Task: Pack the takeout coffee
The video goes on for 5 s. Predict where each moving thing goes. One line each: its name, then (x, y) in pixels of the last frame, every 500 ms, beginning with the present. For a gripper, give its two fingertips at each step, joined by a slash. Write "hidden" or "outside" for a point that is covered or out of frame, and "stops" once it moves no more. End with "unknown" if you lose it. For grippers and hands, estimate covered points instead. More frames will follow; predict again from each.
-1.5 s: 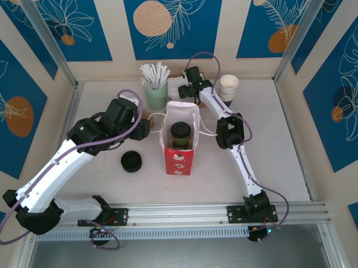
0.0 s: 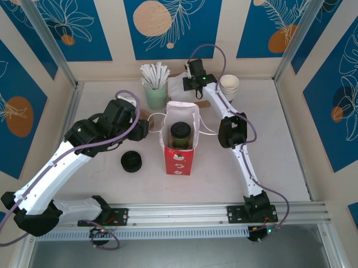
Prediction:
white paper napkin: (184, 87) (188, 86) (191, 86) (195, 86) (190, 103) (186, 119) (182, 132) (181, 132) stops
robot's left gripper: (129, 123)/(144, 125) (127, 124)/(142, 127) (130, 124)/(145, 127) (130, 126)/(145, 129) (130, 128)/(145, 130) (127, 129)/(142, 132) (126, 131)/(141, 133) (126, 131)/(142, 134) (128, 132)/(143, 134) (129, 130)/(144, 133) (112, 122)/(136, 122)
robot's right gripper: (188, 83)/(189, 82) (189, 58)/(190, 58) (192, 49)/(192, 49) (201, 78)/(202, 78) (199, 107)/(200, 106) (180, 121)/(180, 121) (178, 125)/(178, 125) (175, 126)/(175, 126) (172, 124)/(179, 123) (171, 115)/(180, 113) (208, 100)/(219, 100)

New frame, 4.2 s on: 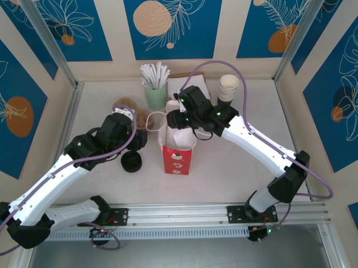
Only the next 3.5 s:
robot's left gripper: (128, 132)/(143, 134) (127, 127)/(143, 129) (104, 122)/(128, 120) (88, 135)/(109, 130) (96, 132)/(116, 130) (104, 131)/(123, 131) stops
robot's right gripper: (170, 119)/(178, 118) (179, 109)/(187, 107) (228, 105)/(243, 108) (236, 125)/(254, 131) (231, 124)/(249, 126) (228, 124)/(245, 124) stops

